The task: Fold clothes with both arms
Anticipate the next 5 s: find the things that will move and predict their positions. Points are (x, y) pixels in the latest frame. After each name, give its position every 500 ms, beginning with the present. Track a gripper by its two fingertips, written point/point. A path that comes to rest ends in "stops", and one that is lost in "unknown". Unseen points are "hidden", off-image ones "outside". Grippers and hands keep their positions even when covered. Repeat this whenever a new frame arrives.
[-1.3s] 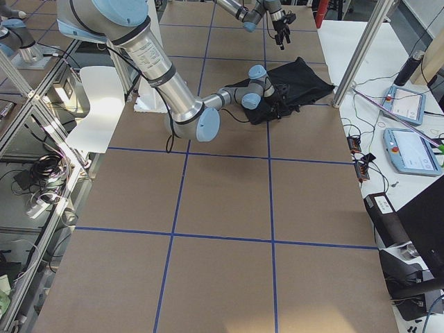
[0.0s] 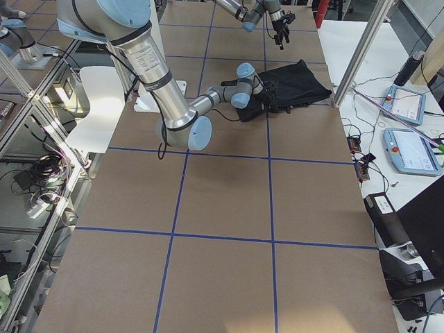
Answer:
black T-shirt: (275, 90) (270, 92) (265, 94) (261, 95) stops
robot's right gripper: (271, 109)/(271, 109) (249, 107)/(249, 107) (241, 108)/(241, 108) (244, 99)/(243, 106) (235, 92)/(236, 102) (225, 99)/(227, 105) (218, 102)/(220, 107) (219, 106)/(219, 107) (219, 107)/(219, 107) (219, 104)/(220, 105) (218, 102)/(221, 107)

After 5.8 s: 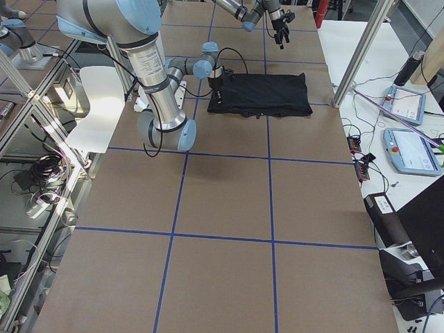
robot's left gripper: (287, 44)/(282, 50) (287, 44)/(282, 50) (287, 44)/(282, 50) (287, 44)/(282, 50) (287, 44)/(283, 49) (284, 45)/(280, 50) (283, 46)/(279, 50) (283, 46)/(279, 50) (283, 46)/(279, 50) (275, 49)/(272, 53) (244, 57)/(242, 58)
robot's right gripper: (219, 106)/(220, 106) (219, 107)/(219, 107) (217, 113)/(217, 113) (215, 113)/(215, 115) (230, 104)/(232, 113) (251, 100)/(253, 108) (265, 102)/(267, 110) (268, 109)/(271, 116) (273, 120)/(277, 128) (266, 110)/(269, 120) (243, 94)/(242, 107)

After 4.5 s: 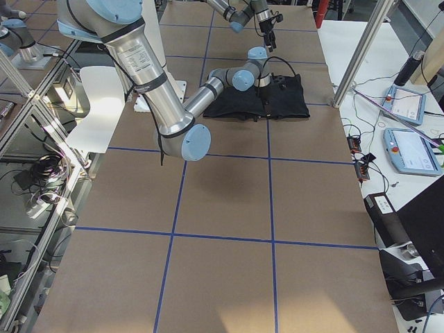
robot's left gripper: (275, 49)/(271, 53) (244, 57)/(242, 58) (220, 65)/(220, 65) (215, 74)/(218, 75) (212, 77)/(215, 79) (211, 77)/(214, 79) stops
robot's right gripper: (265, 109)/(269, 119) (243, 94)/(242, 107) (231, 90)/(229, 104) (230, 89)/(228, 104) (230, 89)/(228, 104) (230, 89)/(228, 104) (230, 89)/(228, 103) (230, 89)/(227, 104) (227, 91)/(225, 105) (227, 98)/(224, 112) (230, 104)/(227, 117)

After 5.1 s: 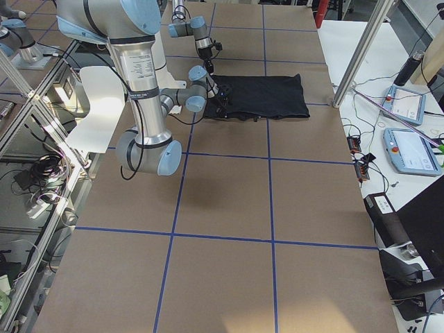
black T-shirt: (256, 97) (256, 97) (256, 97) (256, 97) (257, 96) (251, 99) (246, 101) (240, 103) (250, 104) (258, 105) (261, 107)
robot's left gripper: (212, 80)/(212, 80) (212, 80)/(213, 80) (213, 80)/(213, 80) (213, 80)/(213, 80) (212, 80)/(212, 80) (208, 73)/(208, 73) (202, 64)/(202, 64) (213, 66)/(213, 66) (241, 65)/(242, 65) (266, 68)/(267, 68) (278, 80)/(278, 80)
robot's right gripper: (231, 105)/(228, 118) (233, 108)/(231, 118) (235, 110)/(233, 118) (236, 111)/(235, 117) (236, 111)/(236, 112) (219, 110)/(218, 110) (206, 106)/(206, 106) (214, 105)/(213, 105) (233, 105)/(233, 106) (251, 108)/(251, 109) (266, 119)/(266, 119)

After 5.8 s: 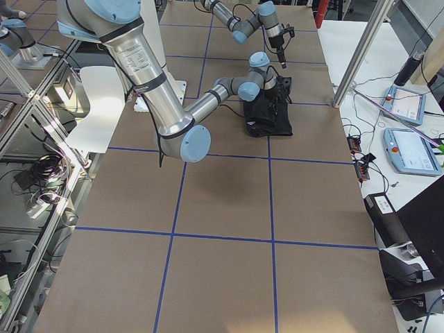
robot's left gripper: (284, 64)/(284, 69) (279, 55)/(277, 61) (278, 55)/(276, 60) (277, 54)/(275, 60) (276, 54)/(275, 60) (276, 54)/(275, 60) (276, 54)/(275, 60) (276, 54)/(275, 59) (275, 53)/(273, 58) stops
robot's right gripper: (279, 104)/(277, 116) (264, 95)/(264, 108) (254, 97)/(257, 105) (255, 101)/(258, 105) (262, 104)/(265, 107) (270, 106)/(270, 106) (287, 109)/(287, 109) (275, 96)/(275, 96) (252, 95)/(252, 96) (251, 99)/(251, 99) (255, 104)/(255, 104)

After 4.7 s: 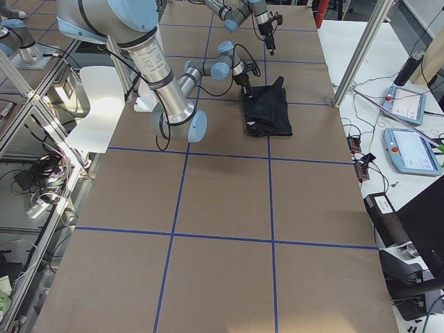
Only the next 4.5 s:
robot's left gripper: (274, 51)/(272, 56) (274, 51)/(272, 56) (274, 51)/(272, 56) (274, 51)/(272, 56) (273, 50)/(272, 55) (271, 44)/(268, 50) (270, 23)/(265, 31) (265, 4)/(260, 11) outside outside
robot's right gripper: (253, 100)/(253, 100) (257, 104)/(257, 104) (271, 109)/(271, 109) (291, 115)/(291, 115) (306, 117)/(306, 117) (307, 115)/(307, 118) (289, 132)/(293, 145) (262, 179)/(265, 199) (238, 216)/(240, 241) (231, 218)/(232, 243)

